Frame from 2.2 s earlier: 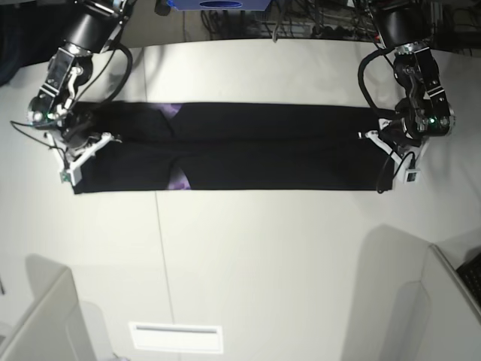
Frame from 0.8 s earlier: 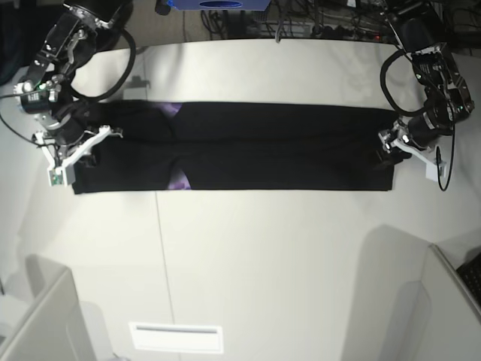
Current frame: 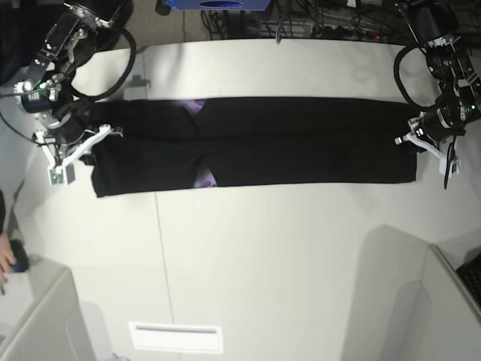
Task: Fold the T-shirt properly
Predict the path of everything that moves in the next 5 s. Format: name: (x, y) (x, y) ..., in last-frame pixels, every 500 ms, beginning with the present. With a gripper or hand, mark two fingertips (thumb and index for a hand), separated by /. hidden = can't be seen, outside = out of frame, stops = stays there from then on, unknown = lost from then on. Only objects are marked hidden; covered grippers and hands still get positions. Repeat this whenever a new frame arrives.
black T-shirt with sun print: (250, 144) (232, 144) (217, 144) (210, 144) (207, 144) stops
robot's left gripper: (405, 153)/(403, 154) (356, 156)/(353, 156) (297, 158)/(295, 157) (267, 156)/(265, 156) (248, 161)/(246, 161) (244, 159)/(241, 159) (246, 160)/(235, 159) (256, 172)/(224, 168) (415, 143)/(415, 143) (381, 131)/(381, 131) (343, 143)/(343, 143)
robot's right gripper: (93, 168)/(93, 168) (95, 172)/(95, 172) (85, 168)/(84, 168) (86, 166)/(85, 166) (85, 167)/(85, 167) (85, 167)/(85, 167) (85, 167)/(85, 167) (72, 167)/(72, 167) (102, 174)/(80, 161) (100, 164)/(83, 149) (116, 161)/(99, 147)

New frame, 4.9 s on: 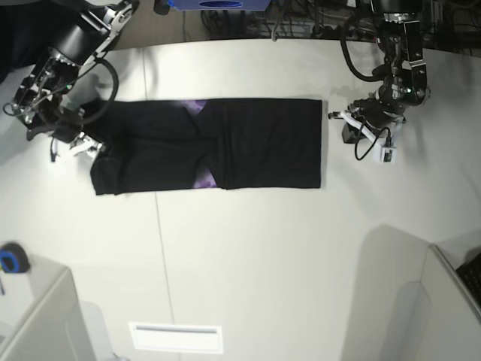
black T-shirt with sun print: (204, 144) (204, 144) (204, 144) (204, 144) (204, 142) (214, 143) (224, 144) (238, 145) (240, 147) (239, 146) (243, 145)
blue and black tape measure: (13, 258) (13, 258) (13, 258) (16, 259) (2, 251) hidden hidden hidden hidden hidden hidden
human hand: outside (24, 176)/(19, 190) outside (29, 252)/(37, 269) (2, 263)/(3, 276) outside outside outside outside outside outside
robot's left gripper: (346, 143)/(346, 143) (331, 147)/(331, 147) (331, 148)/(330, 148) (313, 147)/(313, 147) (312, 146)/(312, 146) (306, 150)/(306, 150) (285, 149)/(285, 149) (287, 149)/(287, 149) (287, 150)/(287, 149) (293, 149)/(293, 149) (347, 132)/(347, 132)
robot's right gripper: (117, 161)/(100, 147) (90, 160)/(76, 144) (110, 163)/(96, 150) (130, 161)/(113, 150) (126, 150)/(123, 149) (132, 169)/(130, 168) (191, 172)/(188, 171) (225, 165)/(222, 165) (232, 174)/(229, 173) (229, 174)/(227, 174) (246, 165)/(244, 164)

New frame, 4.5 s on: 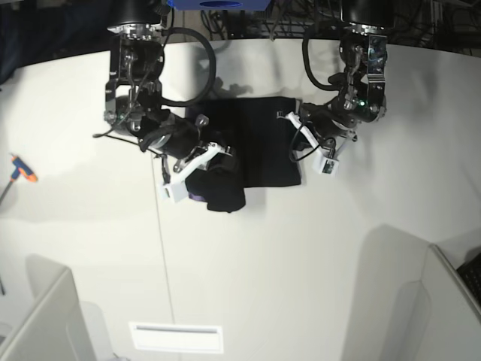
black T-shirt with sun print: (239, 146) (243, 145) (247, 145) (251, 143) (255, 141) (262, 136) (264, 136) (263, 136) (253, 137) (250, 130) (247, 135)
robot's left gripper: (293, 149)/(293, 149) (347, 132)/(347, 132) (409, 91)/(409, 91) (419, 89)/(419, 89) (420, 90)/(420, 90) (426, 88)/(426, 88) (375, 113)/(363, 109) (316, 142)/(286, 139) (282, 146)/(273, 146) (266, 153)/(262, 148) (247, 163)/(247, 157)
robot's right gripper: (229, 174)/(227, 174) (246, 165)/(244, 164) (247, 160)/(244, 160) (261, 160)/(247, 155) (298, 159)/(279, 157) (322, 165)/(302, 169) (191, 175)/(190, 175) (186, 167)/(185, 167) (167, 169)/(167, 169) (115, 149)/(115, 149) (110, 130)/(110, 130)

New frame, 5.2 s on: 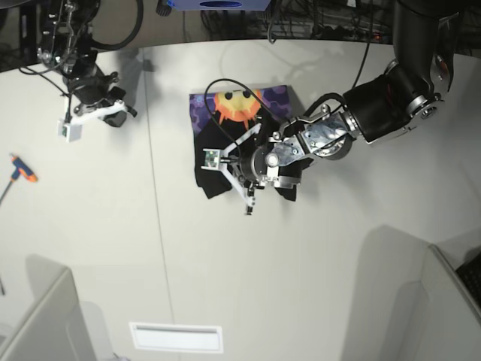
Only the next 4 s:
robot's left gripper: (237, 164)/(238, 157) (233, 162)/(234, 156) (229, 180)/(234, 152) (246, 252)/(235, 204) (302, 183)/(302, 183) (349, 80)/(349, 80) outside outside outside
robot's right gripper: (114, 129)/(114, 129) (114, 130)/(114, 130) (114, 129)/(114, 129) (114, 127)/(114, 127) (78, 105)/(78, 105) (75, 43)/(75, 43) outside outside outside

